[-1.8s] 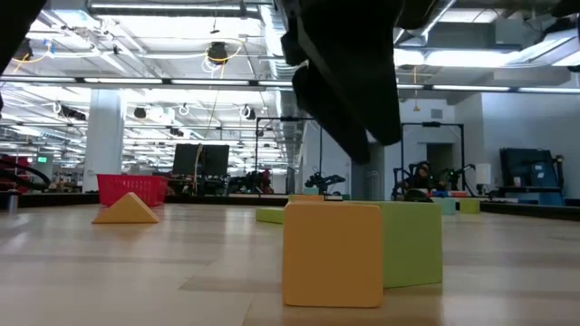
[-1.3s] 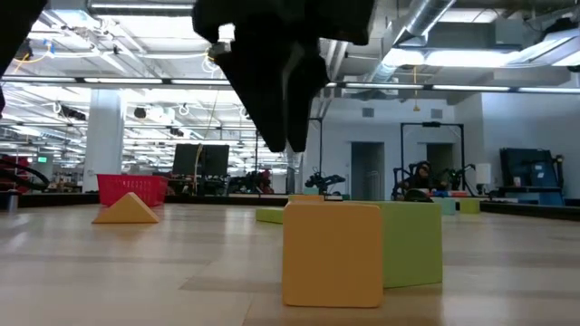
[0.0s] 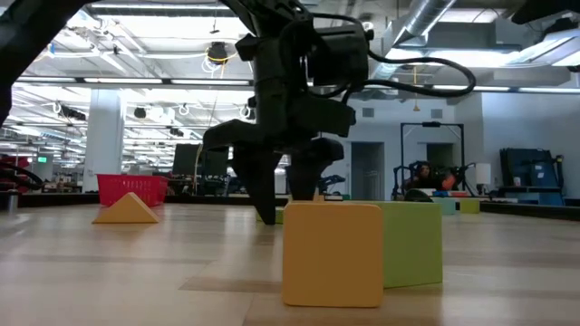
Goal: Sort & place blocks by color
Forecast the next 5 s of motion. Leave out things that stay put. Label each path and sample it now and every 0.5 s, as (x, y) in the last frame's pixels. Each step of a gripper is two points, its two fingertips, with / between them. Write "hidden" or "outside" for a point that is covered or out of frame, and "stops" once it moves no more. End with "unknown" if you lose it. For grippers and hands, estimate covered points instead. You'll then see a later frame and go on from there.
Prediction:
flat green block: (274, 216) (255, 180) (237, 145) (169, 151) (136, 160) hidden hidden hidden hidden hidden hidden
robot's left gripper: (299, 224)/(266, 228) (284, 225)/(277, 226) (265, 142)/(269, 142) (159, 153)/(168, 154) (132, 161)/(141, 163) (126, 160)/(146, 165) (143, 163)/(171, 164) (240, 140)/(262, 126) (294, 160)/(313, 152) (297, 181)/(317, 179) (300, 190)/(320, 188)
robot's right gripper: outside/(510, 24) outside/(510, 24) outside/(515, 17) outside/(498, 30) outside/(499, 28) outside/(500, 29) outside/(504, 30) outside/(495, 40) outside/(506, 50) outside/(515, 49) outside/(514, 48)

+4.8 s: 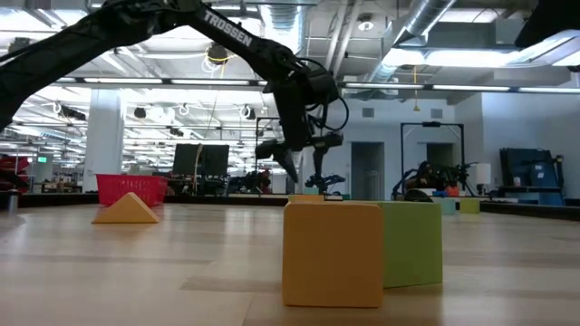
teal block: (311, 197) (308, 195) (312, 185) (343, 135) (374, 85) hidden hidden hidden hidden hidden hidden
robot's left gripper: (297, 182)/(317, 180) (294, 194)/(314, 192) (293, 195)/(307, 195) (296, 186)/(304, 187) (361, 90)/(366, 83) outside outside outside (464, 91)/(483, 43) (234, 134)/(211, 118) (217, 113)/(200, 94)
robot's right gripper: outside/(515, 49) outside/(510, 47) outside/(509, 44) outside/(509, 44) outside/(539, 31) outside outside outside outside/(527, 6) outside/(491, 21) outside

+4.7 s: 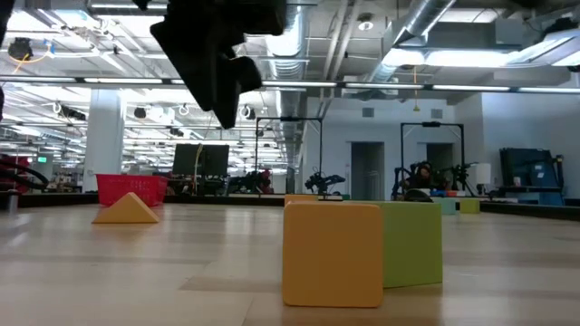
green cube: (393, 244) (393, 244) (393, 244) (393, 244) (393, 244) (393, 244) (393, 244) (397, 213) (401, 174) (388, 113) (362, 47)
robot's left gripper: (227, 128)/(210, 112) (225, 92)/(209, 74) (239, 84)/(225, 69) (253, 71)/(242, 53) (268, 39)/(257, 15) outside outside outside outside (251, 12)/outside (299, 54)/(304, 14)
robot's right gripper: outside outside/(374, 20) outside/(349, 31) outside/(352, 24) outside/(353, 26) outside/(335, 30) (367, 45)/(323, 103) (426, 156)/(352, 184) (404, 228)/(361, 228) (390, 90)/(380, 102) (360, 40)/(357, 54)

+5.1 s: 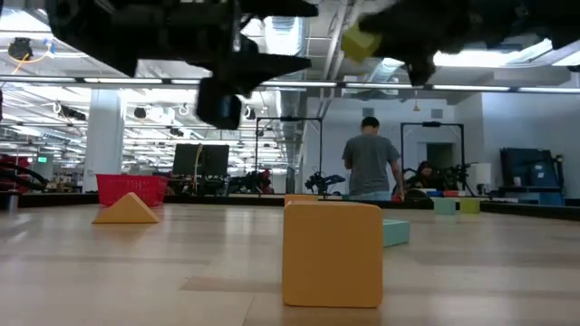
green cube: (361, 42) (365, 3) hidden hidden (338, 28) (212, 129) (148, 159) (130, 163) hidden hidden hidden
robot's left gripper: (313, 62)/(319, 16) (387, 16)/outside outside outside (366, 51)/(369, 31) (209, 139)/(218, 135) (147, 166)/(156, 168) (112, 168)/(140, 173) (127, 164)/(161, 170) (195, 134)/(219, 124) (261, 131)/(285, 99)
robot's right gripper: (362, 29)/(358, 43) outside outside outside outside/(376, 21) (413, 63)/(414, 102) (409, 64)/(411, 114) (423, 60)/(420, 113) (424, 59)/(421, 112) (416, 63)/(416, 115) (410, 158)/(437, 176)

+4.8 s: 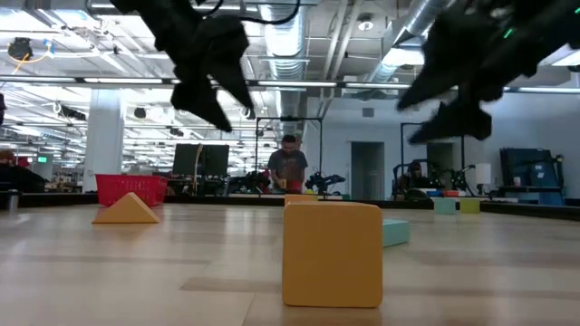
green cube: (469, 206) (469, 206) (469, 206) (469, 206) hidden hidden hidden hidden (422, 205) (417, 205) (414, 205)
robot's left gripper: (231, 131)/(251, 111) (268, 129)/(296, 100) (268, 133)/(302, 103) (272, 135)/(299, 100) (257, 103)/(277, 76) (252, 98)/(271, 73) (252, 99)/(271, 73) (250, 101)/(269, 75) (249, 102)/(268, 77) (247, 105)/(264, 82) (247, 105)/(264, 82)
robot's right gripper: (396, 112)/(410, 144) (424, 163)/(450, 167) (443, 178)/(467, 177) (453, 197)/(477, 189) (449, 205)/(474, 199) (426, 184)/(450, 182) (425, 197)/(453, 197) (426, 197)/(452, 197) (421, 212)/(437, 211) (418, 209)/(434, 208) (404, 208)/(422, 208)

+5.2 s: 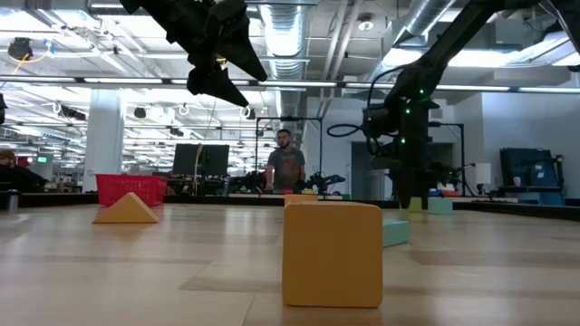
green cube: (412, 205) (371, 161) (285, 31) (264, 24) (267, 25) (249, 46) (199, 104) (166, 142) (137, 160) hidden hidden
robot's left gripper: (247, 105)/(265, 82) (242, 73)/(258, 47) (265, 59)/(278, 48) (270, 32)/(285, 23) (274, 27)/(278, 25) (252, 33)/(257, 28) (204, 110)/(210, 107) (167, 146)/(174, 147) (136, 165)/(144, 166) (119, 172)/(144, 178) (210, 139)/(230, 131)
robot's right gripper: (405, 208)/(418, 208) (364, 158)/(371, 163) (284, 19)/(283, 36) (265, 7)/(263, 24) (267, 10)/(265, 26) (276, 17)/(272, 54) (282, 18)/(277, 55) outside/(265, 35) outside/(269, 2) outside (373, 51)/(387, 82)

